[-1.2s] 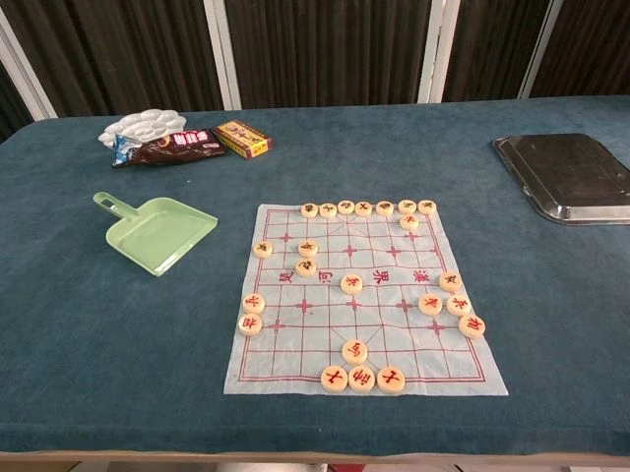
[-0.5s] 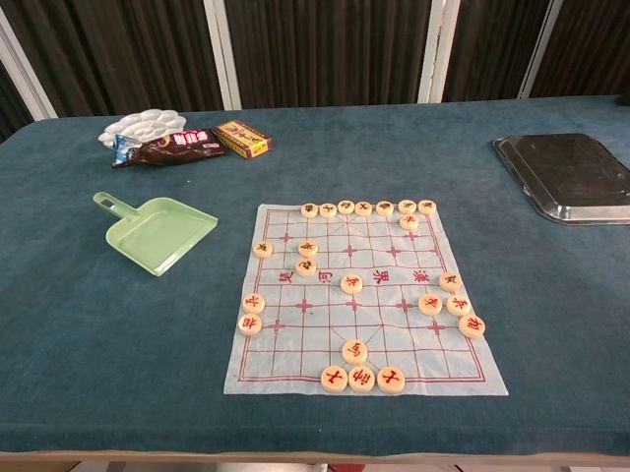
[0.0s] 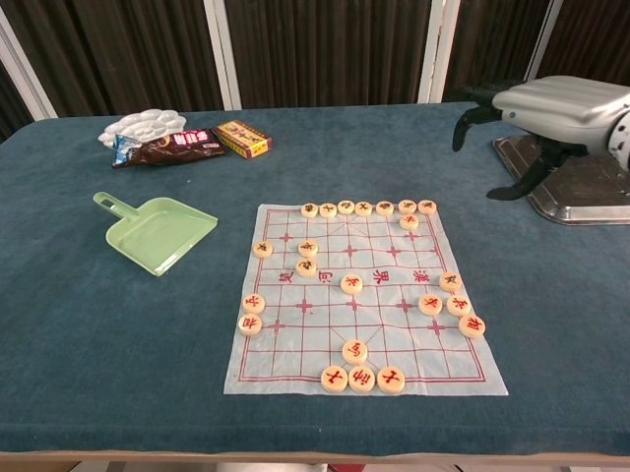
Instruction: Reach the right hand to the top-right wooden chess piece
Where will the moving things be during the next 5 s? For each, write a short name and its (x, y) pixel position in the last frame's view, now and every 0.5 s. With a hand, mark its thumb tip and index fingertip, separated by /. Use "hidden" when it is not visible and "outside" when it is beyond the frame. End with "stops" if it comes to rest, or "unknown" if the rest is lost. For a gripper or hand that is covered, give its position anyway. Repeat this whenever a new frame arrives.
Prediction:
round wooden chess piece with red character: (408, 222) (408, 222) (408, 222) (408, 222) (410, 221) (414, 213) (417, 194) (410, 199) stops
five-fingered robot hand: (488, 195)/(456, 149) (434, 213)/(420, 195) (416, 228)/(403, 211) (411, 232)/(399, 215) (411, 230)/(401, 214) (413, 221)/(406, 207) (416, 203)/(410, 188) (410, 206)/(403, 190) (421, 197)/(403, 161) (444, 177)/(409, 104) outside

